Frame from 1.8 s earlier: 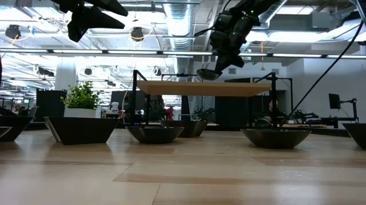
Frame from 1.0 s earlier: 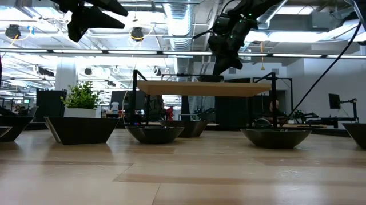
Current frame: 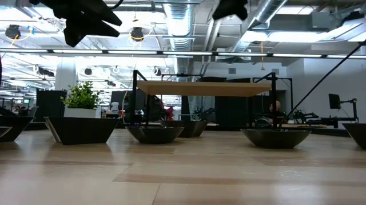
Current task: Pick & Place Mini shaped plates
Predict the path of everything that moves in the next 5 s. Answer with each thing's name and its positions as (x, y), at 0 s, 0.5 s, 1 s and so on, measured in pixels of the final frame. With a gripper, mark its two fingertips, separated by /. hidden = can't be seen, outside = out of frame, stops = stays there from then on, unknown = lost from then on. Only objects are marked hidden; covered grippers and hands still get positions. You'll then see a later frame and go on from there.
robot's left gripper: (119, 34)/(121, 24) (98, 23)/(95, 11) (110, 39)/(107, 25) (107, 33)/(102, 17) (124, 46)/(119, 27) (130, 52)/(127, 34) stops
robot's right gripper: (211, 17)/(212, 19) outside outside (296, 12)/(299, 19) (260, 57)/(262, 60) (261, 81)/(263, 85) (276, 105)/(281, 111) (277, 120)/(287, 125) (281, 127)/(291, 131) (283, 132)/(293, 137) (279, 130)/(288, 136)

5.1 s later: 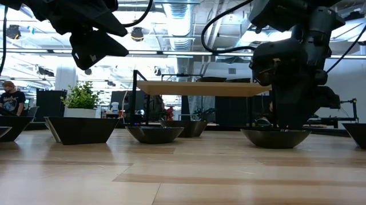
small round black plate: (276, 138) (276, 138) (273, 138) (276, 140) (258, 127) (224, 82) (208, 54) (210, 52) (211, 52) (215, 59) (212, 58)
robot's left gripper: (127, 53)/(125, 35) (127, 53)/(125, 35) (127, 53)/(125, 35) (126, 53)/(124, 35) (125, 52)/(122, 33) (124, 52)/(122, 33) (132, 56)/(131, 39) (147, 61)/(150, 48) (152, 65)/(156, 54) (153, 64)/(158, 52) (154, 63)/(159, 51)
robot's right gripper: (280, 130)/(288, 136) (282, 138)/(293, 144) (281, 137)/(286, 141) (281, 139)/(281, 139) (272, 133)/(272, 133) (232, 86)/(232, 86) (208, 30)/(208, 30) (218, 36)/(218, 36) (213, 52)/(213, 52) (217, 59)/(217, 59) (210, 56)/(210, 56)

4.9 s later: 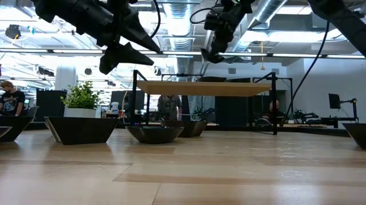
small round black plate: (212, 56) (212, 65) (212, 72) (213, 74) (213, 80) stops
robot's left gripper: (154, 63)/(159, 51) (154, 62)/(159, 49) (153, 60)/(158, 48) (153, 60)/(158, 47) (153, 60)/(158, 47) (153, 59)/(157, 46) (146, 59)/(147, 44) (141, 64)/(142, 50) (143, 62)/(144, 49) (146, 65)/(148, 55) (145, 79)/(148, 69)
robot's right gripper: (212, 56)/(212, 56) (211, 68)/(211, 68) (212, 72)/(212, 72) (212, 72)/(212, 72) (211, 67)/(211, 68) (206, 30)/(206, 33) outside/(219, 1) outside outside outside (261, 24)/(259, 29)

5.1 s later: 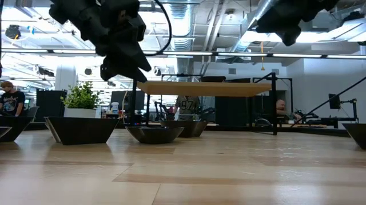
small round black plate: (154, 135) (154, 135) (154, 135) (154, 135) (154, 135) (155, 135) (156, 135) (156, 135) (156, 134) (156, 134) (166, 118)
robot's left gripper: (145, 81)/(149, 71) (144, 98)/(148, 90) (148, 113)/(152, 106) (145, 125)/(149, 119) (142, 132)/(147, 126) (145, 130)/(150, 124) (145, 130)/(150, 123) (143, 132)/(148, 126) (145, 131)/(148, 127) (150, 126)/(150, 126) (156, 120)/(156, 120)
robot's right gripper: (259, 23)/(257, 29) (258, 16)/(257, 23) (262, 12)/(261, 20) stops

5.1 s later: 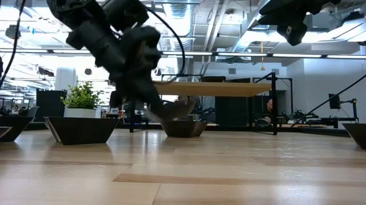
small round black plate: (170, 110) (178, 49) (198, 23) (205, 39) (209, 61) (209, 63) (209, 66) (214, 70) (213, 71) (213, 79) (213, 79)
robot's left gripper: (161, 107)/(161, 107) (169, 53)/(169, 53) (185, 28)/(185, 28) (200, 46)/(200, 46) (196, 62)/(196, 62) (195, 66)/(195, 66) (197, 67)/(197, 67) (203, 70)/(203, 70) (201, 72)/(202, 71) (199, 73)/(201, 71) (201, 68)/(206, 63)
robot's right gripper: (262, 12)/(261, 20) (261, 13)/(260, 20) (260, 8)/(258, 15) (264, 22)/(263, 25) (256, 32)/(256, 35) (249, 39)/(249, 40) (245, 42)/(245, 43) stops

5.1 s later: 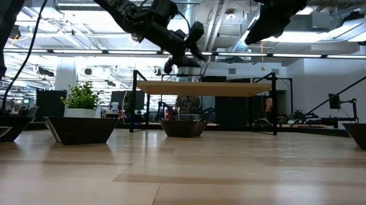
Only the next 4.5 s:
robot's left gripper: (201, 65)/(206, 59) (199, 13)/(202, 5) outside (105, 29)/(100, 16) (59, 63)/(51, 51) (67, 104)/(69, 99) (76, 108)/(79, 104) (71, 120)/(75, 118) (65, 129)/(69, 128) (65, 131)/(69, 130)
robot's right gripper: (245, 41)/(245, 43) (240, 33)/(241, 36) outside/(226, 5) (189, 6)/(191, 14) outside outside/(204, 4) (207, 17)/(207, 22) (214, 26)/(213, 31) (218, 23)/(217, 29) (218, 22)/(217, 29)

